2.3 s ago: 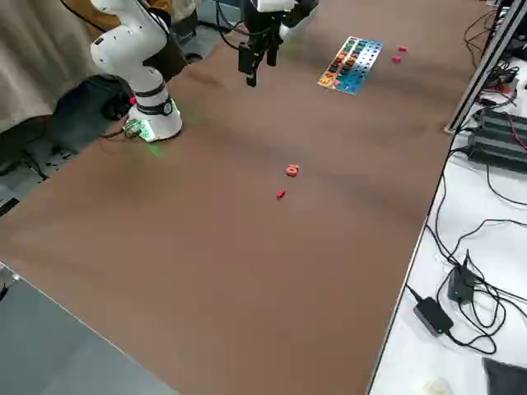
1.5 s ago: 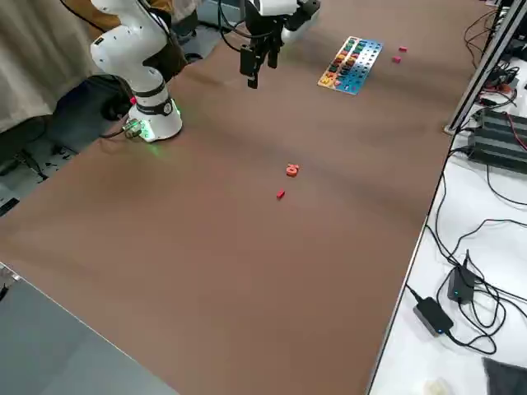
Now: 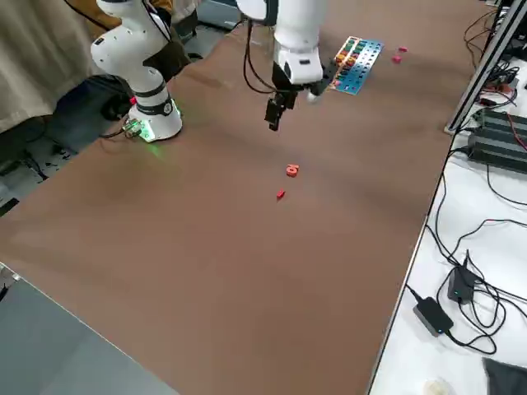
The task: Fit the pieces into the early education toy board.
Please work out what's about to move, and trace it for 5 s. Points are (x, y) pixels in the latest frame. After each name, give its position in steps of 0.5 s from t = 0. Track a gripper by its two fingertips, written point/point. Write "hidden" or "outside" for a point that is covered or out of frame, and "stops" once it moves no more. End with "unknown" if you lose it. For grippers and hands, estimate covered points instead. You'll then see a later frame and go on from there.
blue number puzzle board: (352, 65) (352, 65) (352, 65) (352, 65) (352, 65) (351, 66) (350, 68) (349, 71) (347, 74) (345, 79) (343, 85)
left gripper: (273, 130)/(290, 109) (279, 140)/(291, 122) (284, 149)/(293, 135) (289, 159)/(294, 148) (288, 167)/(293, 157) (287, 173)/(292, 165) (287, 175)/(292, 167) stops
right gripper: outside outside outside (370, 33)/(372, 30) (368, 37)/(370, 35) (366, 41)/(368, 39) (365, 43)/(367, 42) (364, 46)/(366, 44) (363, 49)/(364, 47) (359, 53)/(362, 52) (357, 58)/(360, 56)

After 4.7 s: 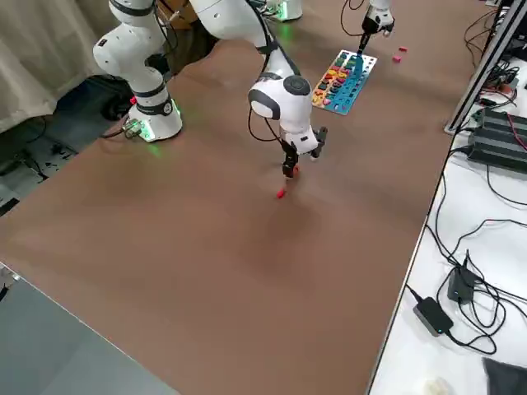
blue number puzzle board: (344, 81) (342, 88) (340, 92) (339, 96) (337, 100) (336, 103) (333, 105) (331, 108) stops
red number 10 piece: (292, 170) (292, 170) (292, 170) (292, 170) (293, 168) (293, 163) (294, 151) (298, 136) (304, 121) (308, 116) (310, 118)
left gripper: (289, 178)/(292, 170) (288, 177)/(292, 170) (288, 177)/(292, 171) (289, 176)/(292, 171) (289, 174)/(292, 169) (289, 168)/(292, 163) (290, 156)/(293, 151) (294, 141)/(297, 136) (301, 126)/(304, 121) (305, 121)/(308, 116) (307, 123)/(310, 118)
right gripper: (358, 55)/(361, 53) (357, 60)/(359, 58) (356, 64)/(358, 62) (355, 68)/(357, 66) (354, 71)/(356, 69) (353, 73)/(355, 71) (351, 74)/(354, 73) (350, 76)/(352, 74) (349, 77)/(351, 75) (361, 65)/(363, 63) (381, 45)/(384, 43)

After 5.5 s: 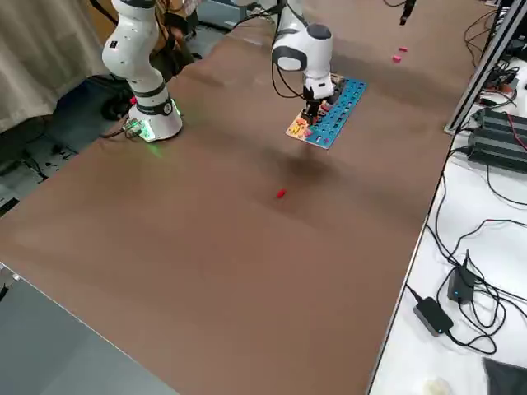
right gripper: (402, 26)/(404, 22) (415, 15)/(417, 13) (410, 25)/(413, 22) (405, 34)/(408, 31) (402, 41)/(405, 37) (401, 46)/(403, 42) (400, 50)/(403, 46) stops

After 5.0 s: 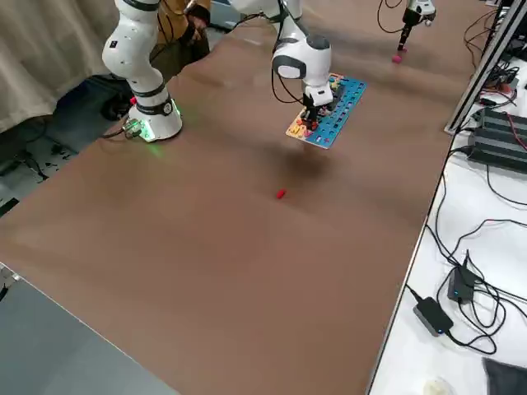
pink bar piece: (403, 49) (398, 45) (392, 41) (383, 43) (371, 49) (366, 51) (361, 56) (356, 64) (352, 70) (348, 71) (345, 72)
left gripper: (310, 130)/(312, 124) (309, 130)/(312, 124) (309, 131)/(312, 124) (309, 130)/(313, 123) (310, 129)/(314, 122) (308, 127)/(313, 119) (297, 132)/(302, 123) (279, 142)/(285, 131) (266, 153)/(272, 142) (269, 171)/(275, 160) (272, 188)/(278, 178)
right gripper: (399, 51)/(402, 48) (394, 47)/(397, 44) (389, 43)/(392, 39) (380, 45)/(382, 41) (368, 50)/(370, 47) (363, 53)/(364, 49) (358, 58)/(360, 55) (353, 66)/(355, 62) (348, 72)/(351, 68) (345, 73)/(348, 69) (342, 73)/(344, 70)

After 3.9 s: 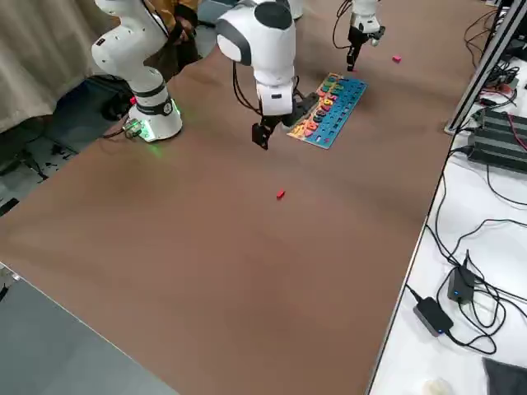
pink bar piece: (352, 70) (349, 71) (346, 72) (343, 72) (344, 77) stops
left gripper: (265, 150)/(271, 138) (268, 167)/(274, 156) (272, 185)/(278, 174) (275, 202)/(281, 193) stops
right gripper: (349, 72)/(352, 68) (346, 72)/(348, 69) (343, 73)/(345, 70) (339, 74)/(342, 71) (341, 78)/(343, 75) stops

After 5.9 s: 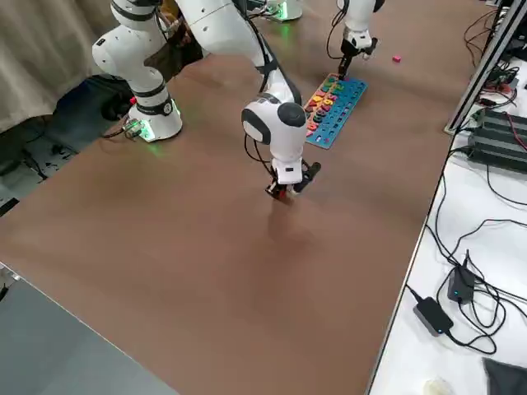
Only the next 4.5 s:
red bar piece: (281, 194) (292, 178) (303, 163) (311, 149) (317, 137) stops
left gripper: (276, 199)/(279, 194) (287, 184)/(290, 179) (298, 168)/(302, 163) (307, 155)/(310, 150) (314, 142)/(317, 137) stops
right gripper: (341, 81)/(343, 76) (363, 67)/(366, 62) (385, 53)/(388, 48) (396, 49)/(399, 45) (398, 52)/(401, 48) (397, 55)/(401, 51) (395, 58)/(400, 53) stops

